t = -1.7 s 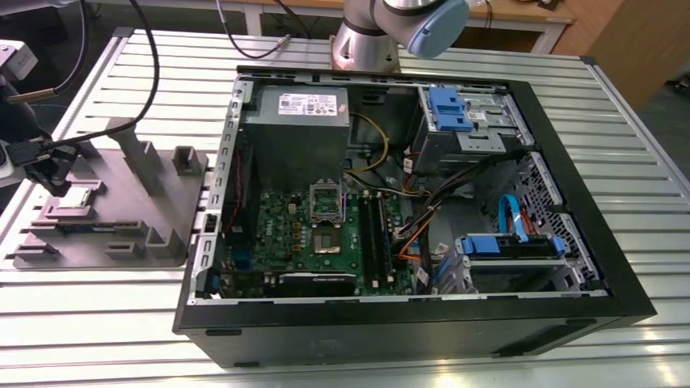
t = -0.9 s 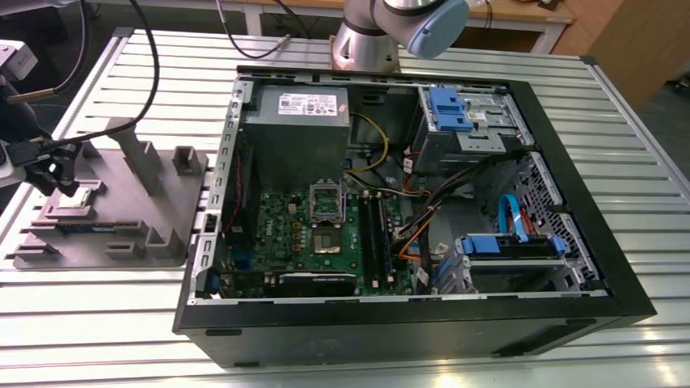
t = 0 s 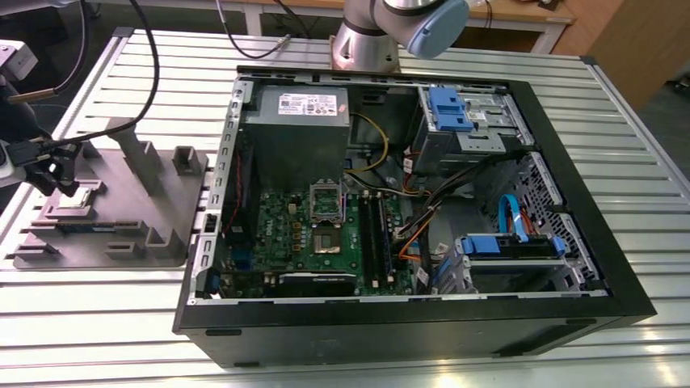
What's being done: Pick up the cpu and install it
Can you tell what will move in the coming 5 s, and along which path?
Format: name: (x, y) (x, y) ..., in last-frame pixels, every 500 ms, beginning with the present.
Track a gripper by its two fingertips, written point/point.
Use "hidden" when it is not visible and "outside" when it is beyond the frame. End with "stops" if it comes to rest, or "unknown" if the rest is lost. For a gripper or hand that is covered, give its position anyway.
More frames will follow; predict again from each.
gripper: (80, 202)/(61, 201) (81, 202)/(61, 201) (86, 201)/(53, 200) (87, 202)/(54, 201) (89, 202)/(56, 203) (92, 202)/(59, 203) (97, 204)/(64, 204) (97, 204)/(64, 205) stops

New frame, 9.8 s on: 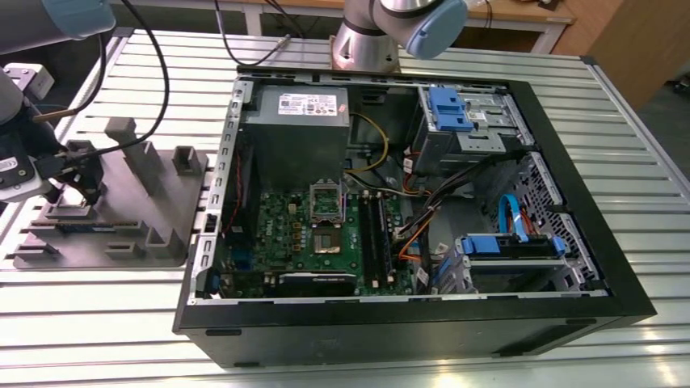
gripper: (102, 208)/(66, 208) (99, 209)/(69, 209) (99, 209)/(69, 209) (99, 208)/(69, 208) (99, 208)/(68, 208) (98, 208)/(69, 208) (97, 208)/(71, 208) (97, 208)/(71, 208) (95, 206)/(69, 207) (93, 204)/(67, 205) (90, 200)/(63, 200)

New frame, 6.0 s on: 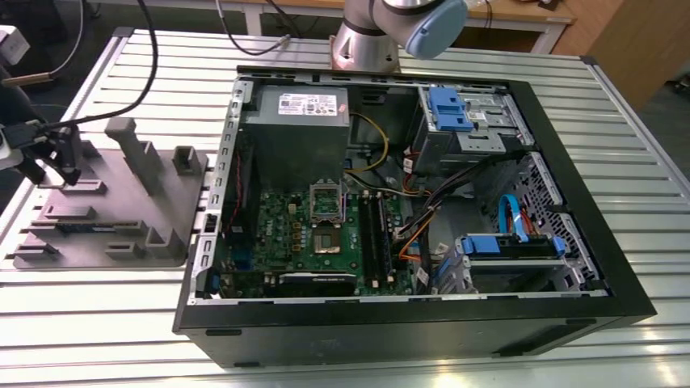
silver CPU chip: (56, 178) (51, 172) (46, 167) (41, 163) (41, 163) (35, 157) (29, 151) (25, 147) (20, 142) (16, 138) (10, 131)
gripper: (80, 190)/(52, 190) (75, 185)/(47, 185) (70, 179)/(41, 179) (66, 175)/(37, 175) (66, 175)/(37, 175) (63, 171)/(32, 171) (57, 164)/(26, 164) (50, 157)/(19, 157) (46, 153)/(14, 153) (46, 153)/(14, 153) (42, 148)/(9, 148)

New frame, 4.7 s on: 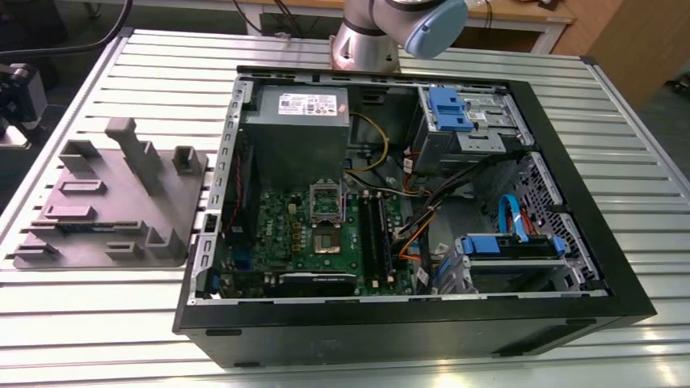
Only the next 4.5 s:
silver CPU chip: (14, 136) (7, 129) (2, 123) hidden hidden hidden hidden hidden hidden hidden
gripper: (45, 152)/(13, 152) (39, 145)/(6, 145) (30, 135)/outside (23, 127)/outside (18, 122)/outside stops

